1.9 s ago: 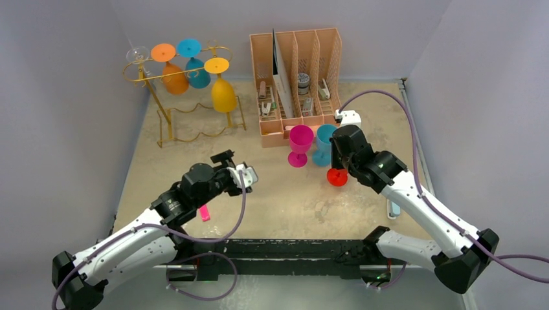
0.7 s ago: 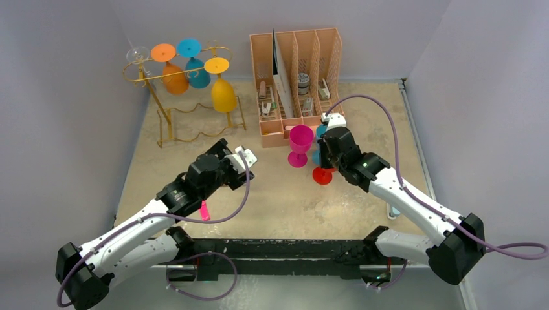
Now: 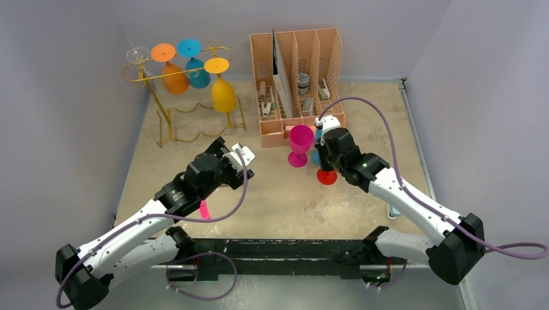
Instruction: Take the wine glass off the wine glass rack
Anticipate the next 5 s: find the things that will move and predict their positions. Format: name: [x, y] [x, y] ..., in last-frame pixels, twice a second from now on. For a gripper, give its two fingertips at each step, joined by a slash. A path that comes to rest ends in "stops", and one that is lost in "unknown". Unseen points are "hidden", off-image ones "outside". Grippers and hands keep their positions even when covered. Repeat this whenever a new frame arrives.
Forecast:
robot's left gripper: [225, 146]/[244, 167] [216, 142]/[240, 160] [215, 138]/[241, 152] [218, 133]/[244, 139] [210, 124]/[234, 119] [202, 109]/[217, 95] [200, 92]/[206, 76] [197, 80]/[201, 64] [202, 73]/[205, 58] [209, 77]/[212, 62] [209, 69]/[210, 60]
robot's right gripper: [321, 158]/[321, 158] [316, 159]/[323, 156] [312, 147]/[328, 142] [308, 149]/[328, 143] [304, 152]/[326, 146] [304, 154]/[326, 148] [308, 153]/[331, 147] [307, 153]/[330, 148] [311, 154]/[335, 150] [317, 153]/[342, 149] [321, 158]/[347, 152]

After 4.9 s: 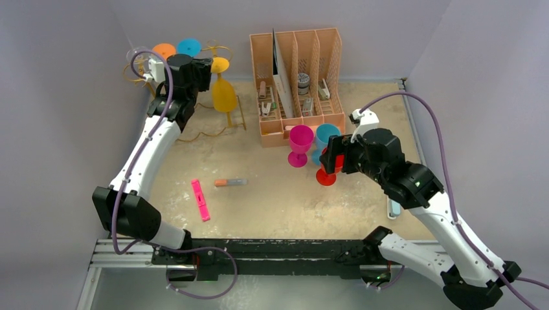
robot's right gripper: [321, 157]/[347, 151] [321, 161]/[344, 155] [321, 162]/[342, 156] [322, 162]/[343, 156] [322, 162]/[344, 156] [321, 162]/[344, 156] [321, 162]/[344, 156] [323, 159]/[346, 155] [322, 159]/[345, 154] [320, 160]/[344, 155] [312, 163]/[335, 157]

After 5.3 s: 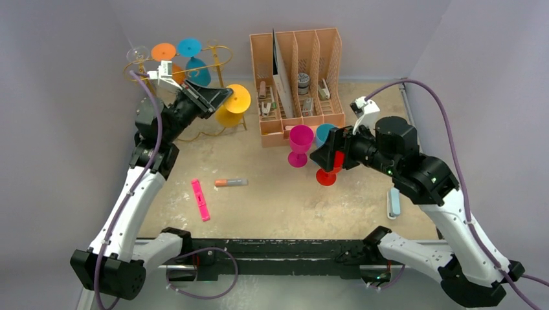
yellow wine glass: [233, 105] [244, 127] [256, 144] [263, 151] [266, 152] [268, 152] [270, 154] [278, 156] stops
robot's left gripper: [230, 89]/[230, 89] [246, 116]/[246, 116] [260, 139]/[260, 139] [265, 140]/[266, 140] [268, 140]/[268, 140] [270, 139]/[270, 139] [269, 142]/[271, 144] [265, 152]/[268, 157] [274, 163]/[275, 163] [275, 163]/[275, 163] [276, 159]/[277, 159]
robot's right gripper: [312, 154]/[334, 146] [310, 139]/[328, 141] [296, 131]/[302, 137] [281, 146]/[285, 148] [278, 145]/[279, 146] [276, 144]/[276, 144] [277, 145]/[277, 145] [284, 148]/[284, 148] stops

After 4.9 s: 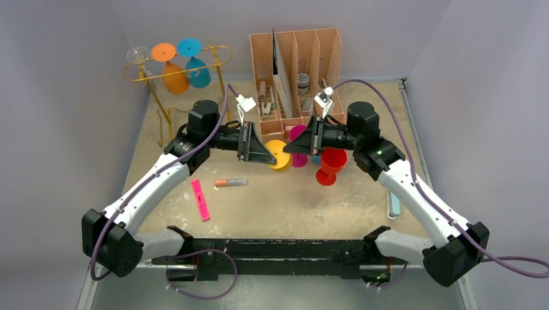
yellow wine glass: [278, 155] [274, 153] [274, 151] [275, 155] [276, 155] [271, 152] [267, 155] [264, 157] [264, 157] [268, 158] [271, 160]
robot's left gripper: [276, 160]/[276, 160] [276, 159]/[276, 159] [272, 161]/[272, 162] [274, 161]/[275, 163] [273, 165]/[273, 165] [269, 169]/[269, 170] [263, 176]/[263, 177] [263, 188]/[264, 189] [255, 185]/[255, 187] [257, 189]/[257, 191] [259, 193]/[259, 195]
robot's right gripper: [284, 148]/[284, 148] [282, 148]/[283, 148] [278, 146]/[280, 145] [279, 148]/[279, 148] [281, 149]/[281, 149] [297, 168]/[302, 155] [288, 165]/[293, 159] [288, 152]/[301, 149] [284, 145]/[298, 142] [276, 126]/[286, 125] [271, 126]/[276, 126]

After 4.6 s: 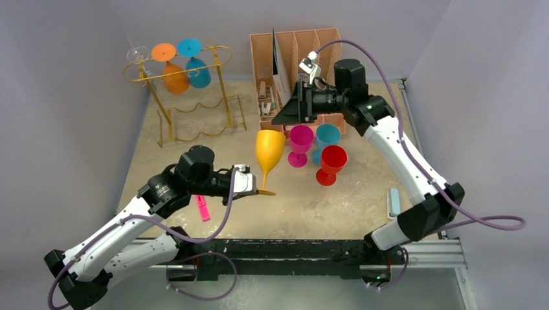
yellow wine glass: [269, 158] [271, 161] [275, 162] [276, 163] [277, 163] [277, 163] [278, 166] [283, 171] [291, 172] [300, 169] [305, 168]
robot's left gripper: [259, 191]/[259, 192] [259, 193]/[259, 195] [259, 193]/[259, 195] [259, 194]/[259, 195] [258, 192]/[258, 194] [257, 192]/[257, 193] [256, 184]/[255, 196] [251, 178]/[252, 203] [229, 152]/[248, 174] [211, 147]/[236, 156] [209, 146]/[236, 153]
robot's right gripper: [272, 121]/[280, 121] [271, 129]/[276, 130] [273, 140]/[276, 141] [274, 141]/[276, 142] [274, 140]/[274, 141] [274, 141]/[274, 141] [276, 144]/[276, 144] [279, 151]/[279, 151] [291, 154]/[291, 154] [298, 159]/[298, 159] [296, 163]/[296, 163]

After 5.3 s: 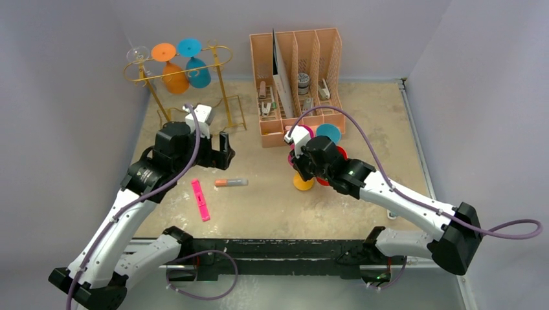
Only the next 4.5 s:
robot's left gripper: [207, 145]/[233, 152] [208, 147]/[234, 155] [207, 148]/[233, 157] [201, 147]/[228, 155] [193, 132]/[223, 140] [178, 86]/[211, 88] [107, 81]/[139, 68] [103, 76]/[132, 66] [94, 77]/[119, 67] [105, 74]/[126, 66]
robot's right gripper: [294, 165]/[294, 165] [297, 164]/[297, 164] [297, 162]/[297, 162] [293, 160]/[294, 160] [291, 158]/[298, 154] [290, 158]/[298, 153] [289, 164]/[299, 157] stops

